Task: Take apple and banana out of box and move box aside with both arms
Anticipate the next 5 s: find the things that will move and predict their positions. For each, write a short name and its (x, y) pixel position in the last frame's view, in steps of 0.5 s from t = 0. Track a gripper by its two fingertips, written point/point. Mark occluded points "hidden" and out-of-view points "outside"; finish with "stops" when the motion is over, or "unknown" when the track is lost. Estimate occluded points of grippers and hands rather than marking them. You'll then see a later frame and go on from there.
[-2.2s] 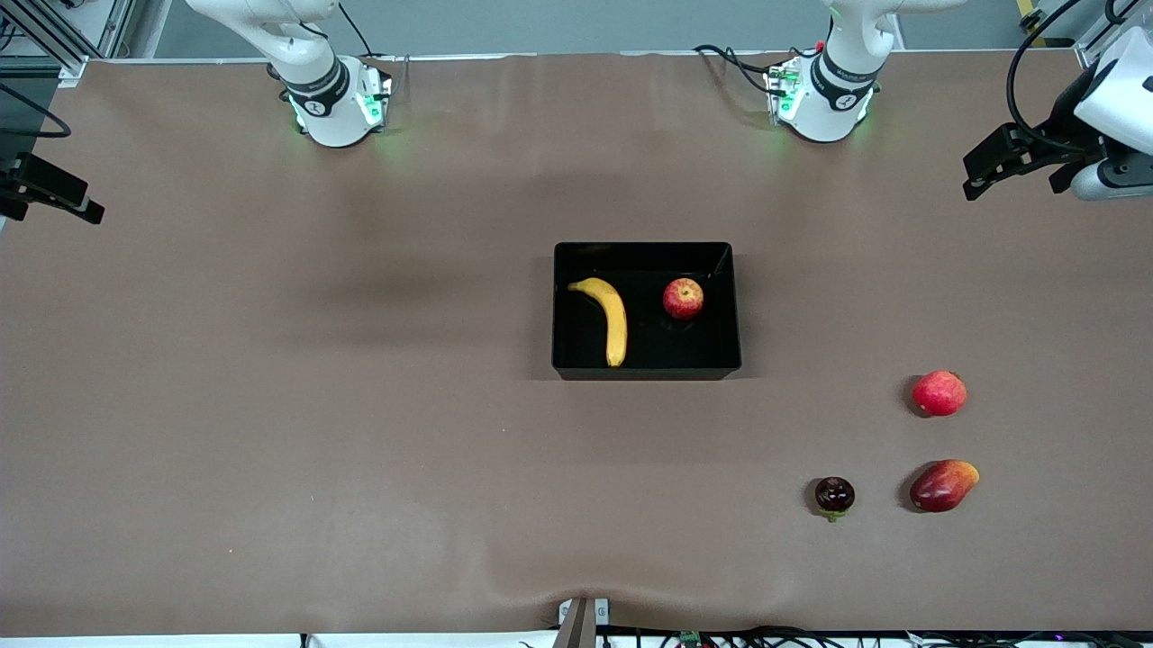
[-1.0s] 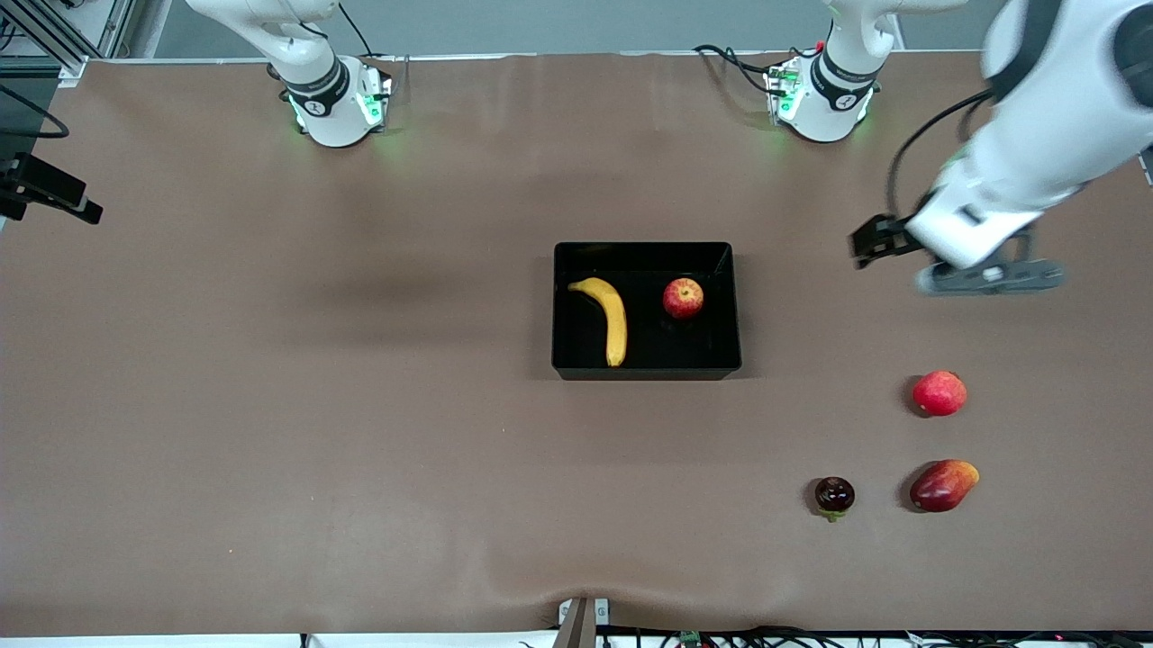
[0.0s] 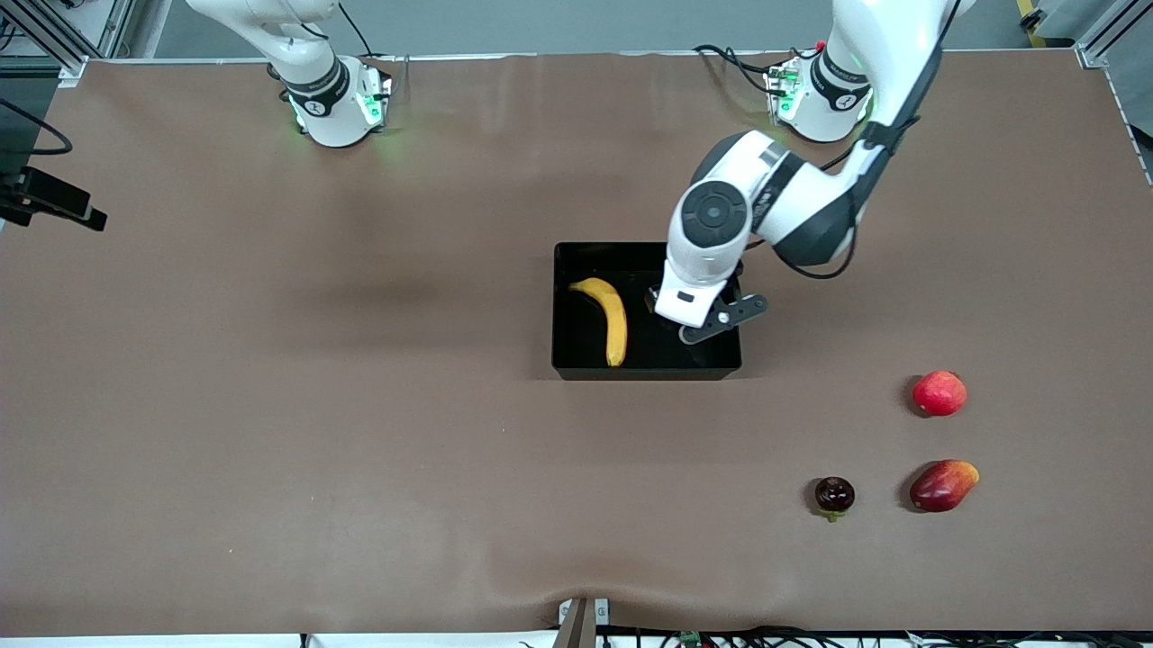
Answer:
red-yellow apple: hidden hidden hidden hidden hidden hidden hidden (852, 347) (902, 368) (894, 391) (875, 409)
robot's left gripper: (665, 305)/(713, 284) (663, 317)/(706, 295) (662, 324)/(702, 301) (655, 319)/(695, 295) (655, 315)/(686, 296) (664, 321)/(697, 300) (724, 344)/(764, 323) (838, 364)/(881, 348) (881, 382)/(921, 370) (878, 406)/(917, 397) (856, 422)/(894, 412)
robot's right gripper: (33, 219)/(102, 224) (29, 212)/(98, 217) (25, 224)/(94, 230) (29, 228)/(98, 234) (36, 235)/(106, 239) (54, 245)/(128, 246) (65, 246)/(137, 247) (94, 241)/(166, 238) stops

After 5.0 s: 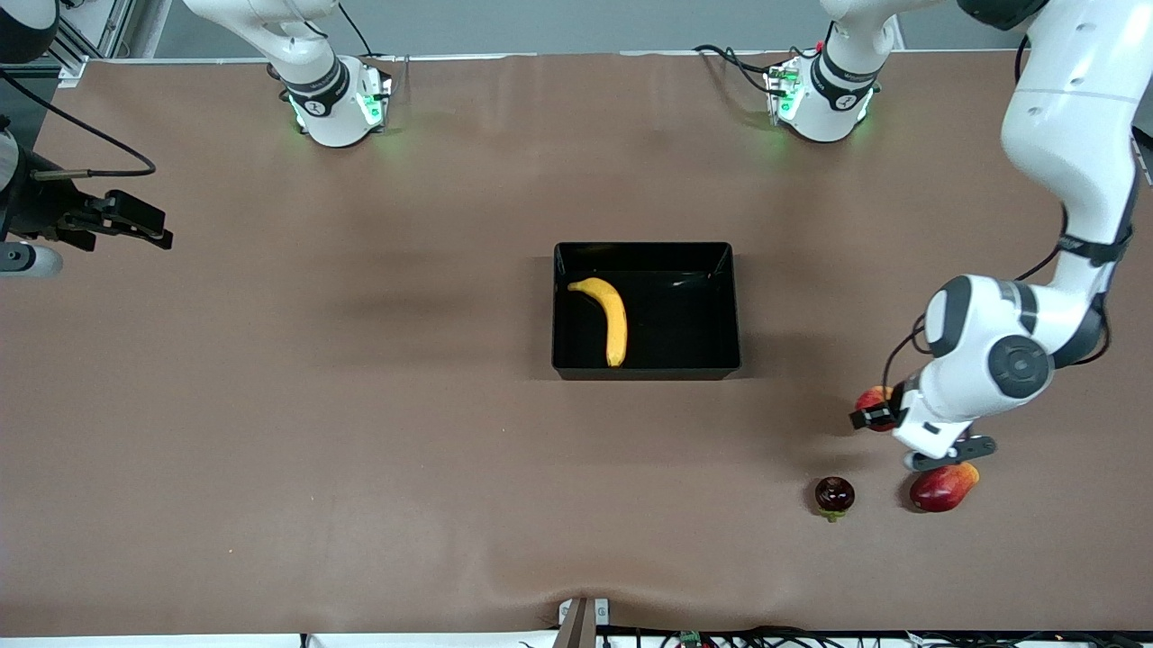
red-yellow apple: (877, 409) (849, 409) (819, 409) stops
robot's left gripper: (861, 423)/(899, 413) (824, 423)/(860, 414) (799, 423)/(835, 413) (797, 422)/(837, 411) (804, 400)/(856, 388) (739, 360)/(795, 347) (610, 340)/(662, 325) (577, 336)/(627, 322) (570, 331)/(619, 326) (578, 327)/(625, 328) (593, 324)/(639, 326)
robot's right gripper: (96, 244)/(167, 242) (94, 247)/(165, 245) (94, 247)/(165, 245) (96, 247)/(167, 245) (97, 246)/(168, 244) (107, 247)/(177, 244) (113, 244)/(183, 241) (124, 253)/(193, 249) (142, 268)/(208, 265) (183, 287)/(244, 281) (200, 295)/(260, 290)

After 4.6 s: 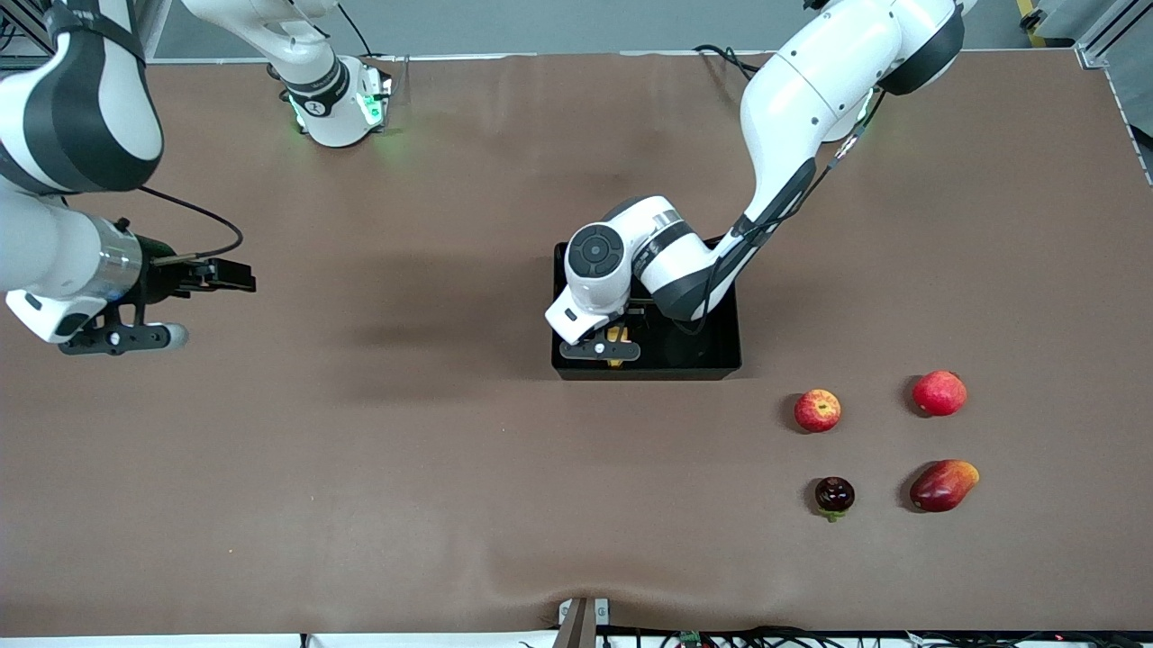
yellow banana: (609, 317) (607, 317) (606, 317) (604, 316) (606, 315) (655, 327) (746, 351) (837, 375) (884, 388) (873, 387) (870, 387)
robot's left gripper: (580, 326)/(627, 327) (595, 324)/(641, 325) (589, 324)/(631, 325) (598, 327)/(616, 326) (596, 318)/(616, 316) (648, 343)/(671, 342) (793, 385)/(816, 386) (899, 394)/(921, 396) (877, 399)/(896, 402) (865, 396)/(903, 401) (893, 391)/(953, 399)
robot's right gripper: (189, 289)/(249, 284) (208, 300)/(267, 293) (242, 312)/(301, 302) (251, 313)/(310, 303) (262, 316)/(321, 309) (338, 336)/(395, 330) (425, 343)/(479, 335) (527, 323)/(577, 319) (530, 322)/(578, 320) (547, 326)/(574, 330) (557, 328)/(559, 328)

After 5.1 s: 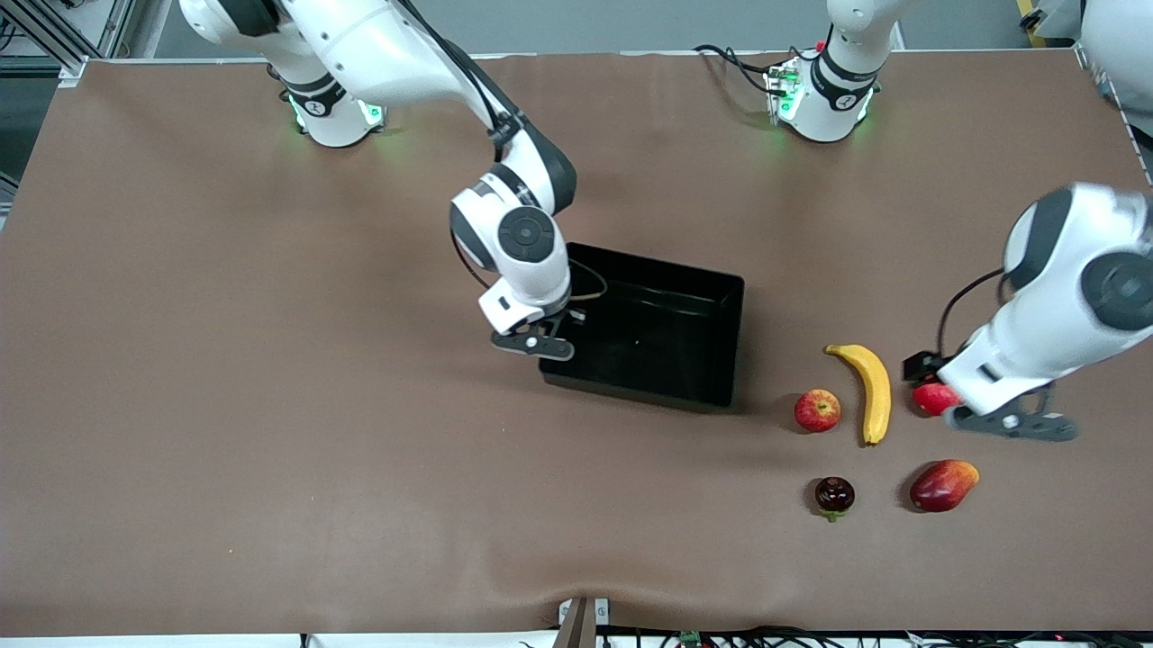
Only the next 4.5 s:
black box: (643, 328) (583, 347) (471, 360) (343, 363) (293, 363) (256, 363) (256, 367) stops
robot's left gripper: (914, 384)/(980, 391) (986, 316)/(1068, 314) (986, 256)/(1072, 252) (980, 243)/(1063, 235) (990, 209)/(1071, 200) (990, 215)/(1070, 205) (983, 238)/(1061, 229) (977, 247)/(1053, 238) stops
robot's right gripper: (551, 329)/(553, 329) (483, 344)/(485, 345) (372, 366)/(374, 366) (251, 380)/(253, 380) (174, 393)/(176, 393) (176, 384)/(178, 384) (171, 386)/(183, 386) (134, 400)/(182, 397) (117, 373)/(175, 372) (132, 302)/(200, 298)

